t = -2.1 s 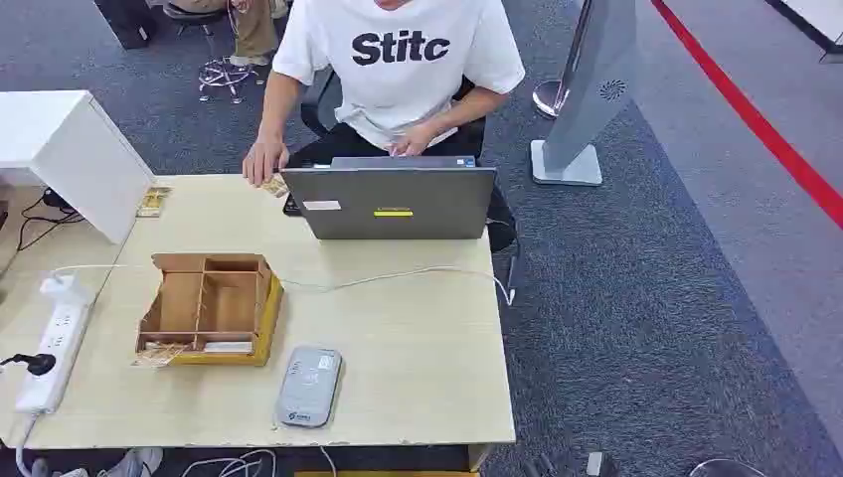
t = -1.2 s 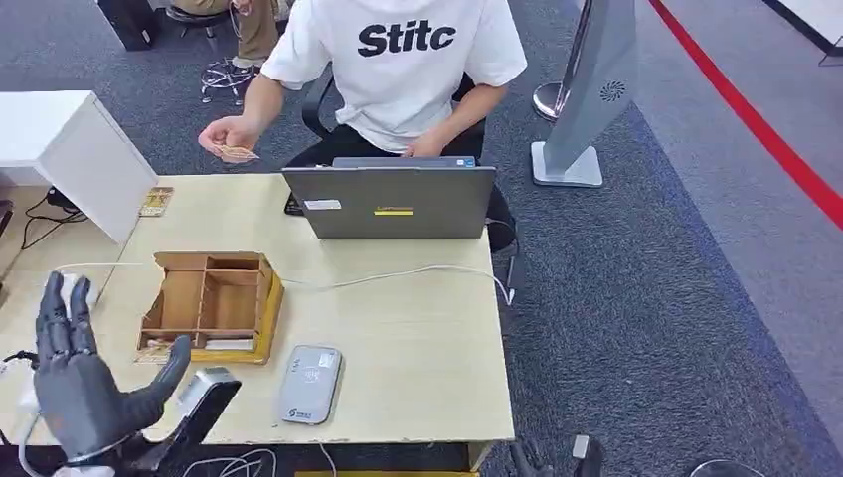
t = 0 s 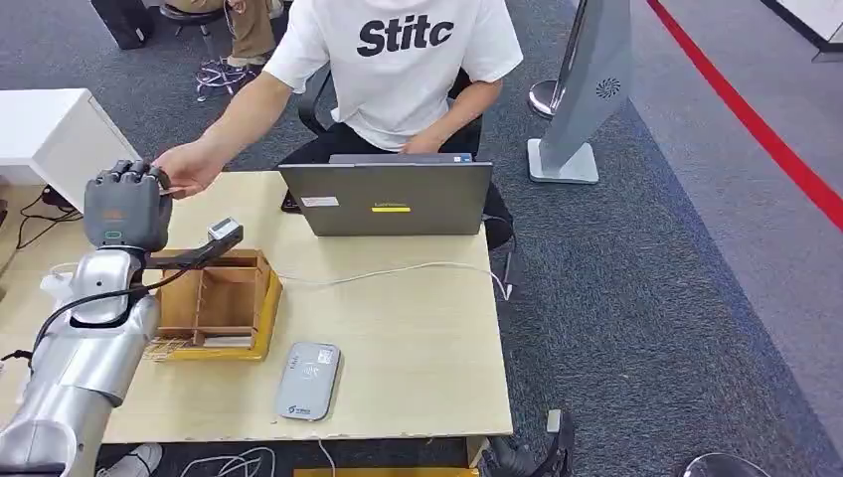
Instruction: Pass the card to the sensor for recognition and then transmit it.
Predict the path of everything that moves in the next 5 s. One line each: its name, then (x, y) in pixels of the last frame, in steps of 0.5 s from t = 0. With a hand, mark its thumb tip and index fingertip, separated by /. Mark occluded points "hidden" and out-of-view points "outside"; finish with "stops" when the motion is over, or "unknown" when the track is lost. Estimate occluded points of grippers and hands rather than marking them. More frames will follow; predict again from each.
gold patterned card: (165, 191) (175, 208) (184, 225) (257, 318) (307, 371) (297, 339) (254, 282) (219, 250) (204, 231) (223, 223) (238, 211)
left robot hand: (166, 196)/(162, 175) (177, 213)/(173, 196) (188, 231)/(183, 217) (267, 320)/(261, 306) (319, 371)/(313, 357) (308, 339)/(302, 325) (266, 284)/(260, 270) (231, 257)/(226, 244) (214, 249)/(204, 221) (174, 294)/(121, 284) (107, 343)/(0, 395)
right robot hand: (495, 441)/(514, 451) (494, 443)/(512, 453) (493, 445)/(510, 455) (506, 443)/(525, 451) (514, 441)/(533, 449) (509, 442)/(529, 451) (501, 444)/(520, 455) (499, 445)/(517, 456) (498, 445)/(516, 456) (502, 444)/(520, 454) (511, 444)/(528, 448)
human hand on the left: (158, 182)/(163, 194) (263, 162)/(265, 174) (369, 142)/(367, 154) (375, 145)/(371, 155) (353, 130)/(347, 141) (281, 143)/(260, 160) (225, 201)/(186, 220) (209, 210)/(184, 218) (204, 217)/(187, 218) (218, 210)/(195, 217) (228, 216)/(197, 234)
human hand on the right: (404, 146)/(404, 159) (389, 144)/(389, 157) (373, 141)/(373, 154) (383, 143)/(382, 155) (394, 145)/(392, 157) (402, 147)/(403, 160) stops

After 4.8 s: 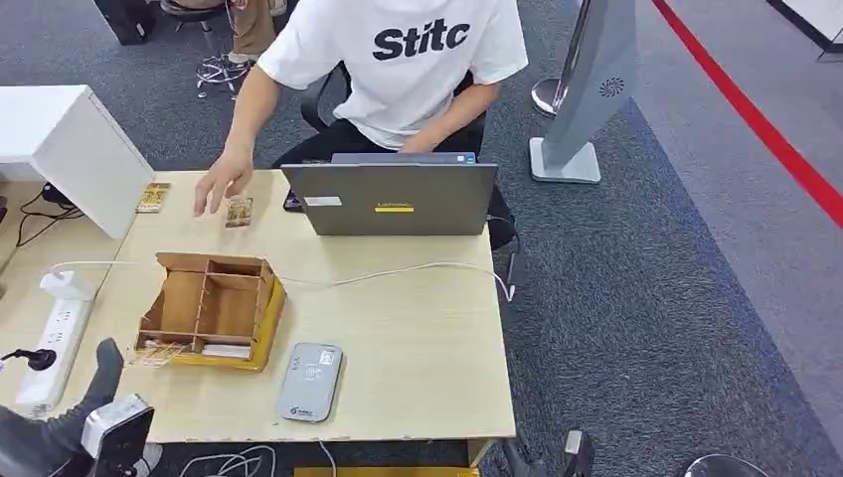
left robot hand: (107, 343)/(0, 395) outside outside outside outside outside outside outside outside outside (117, 426)/(51, 365)
right robot hand: (507, 443)/(524, 451) (518, 447)/(535, 444) (522, 448)/(538, 449) (527, 449)/(542, 454) (525, 448)/(541, 454) (524, 449)/(540, 454) (533, 457)/(548, 462) (536, 459)/(552, 465) (537, 459)/(553, 465) (538, 460)/(554, 466) (532, 453)/(548, 460)
human hand on the left: (229, 194)/(198, 213) (227, 249)/(196, 265) (227, 248)/(196, 274) (227, 248)/(196, 283) (234, 249)/(194, 289) (229, 249)/(197, 288) (352, 159)/(343, 178) (385, 136)/(380, 151) stops
human hand on the right: (402, 148)/(402, 159) (412, 148)/(414, 159) (409, 148)/(410, 159) (405, 148)/(406, 159) (401, 148)/(401, 159) (399, 148)/(399, 159) (389, 142)/(389, 154) stops

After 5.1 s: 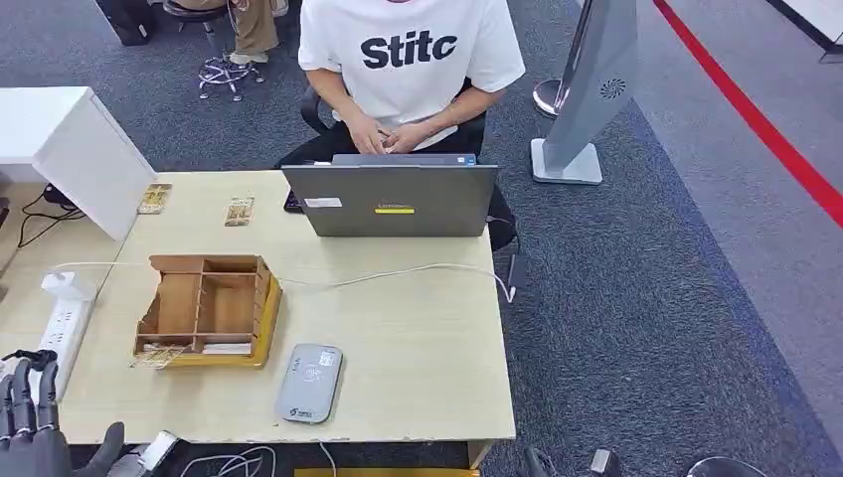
gold patterned card: (238, 211) (238, 211) (241, 199) (261, 165) (261, 151) (254, 172) (248, 194) (244, 207) stops
gold patterned card: (158, 354) (158, 354) (158, 354) (158, 354) (159, 355) (161, 356) (162, 357) (163, 358) (164, 359) (156, 351) (133, 328)
left robot hand: (117, 426)/(51, 365) (113, 419)/(96, 349) (125, 385)/(108, 319) (157, 359)/(144, 294) (174, 361)/(162, 297) (173, 374)/(163, 310) (173, 386)/(164, 322) (172, 390)/(164, 326) (170, 378)/(164, 323) (164, 356)/(160, 323) (145, 327)/(142, 314)
right robot hand: (531, 451)/(547, 459) (519, 443)/(537, 449) (510, 443)/(527, 449) stops
human hand on the left: (390, 134)/(383, 152) (352, 120)/(353, 141) (262, 182)/(248, 194) (272, 152)/(261, 163) (255, 149)/(248, 159) (242, 190)/(223, 201) (228, 230)/(197, 243) (220, 254)/(182, 268) stops
human hand on the right: (386, 141)/(387, 153) (383, 142)/(386, 154) (382, 145)/(387, 156) (383, 144)/(387, 156) (386, 143)/(389, 155) (393, 143)/(393, 155) (400, 143)/(397, 154) stops

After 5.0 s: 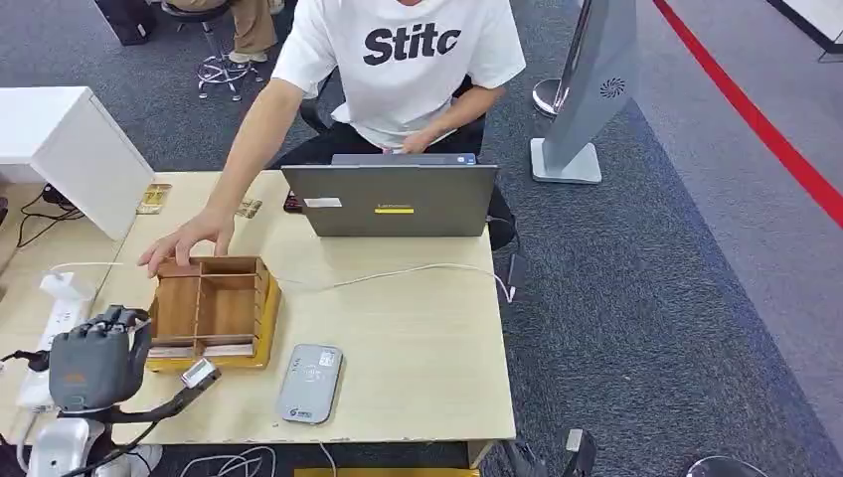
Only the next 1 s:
gold patterned card: (133, 328) (96, 291) (65, 261)
left robot hand: (145, 327)/(142, 314) (113, 287)/(108, 274) (82, 257)/(74, 244)
human hand on the left: (220, 254)/(183, 266) (132, 219)/(86, 227) (82, 213)/(50, 238)

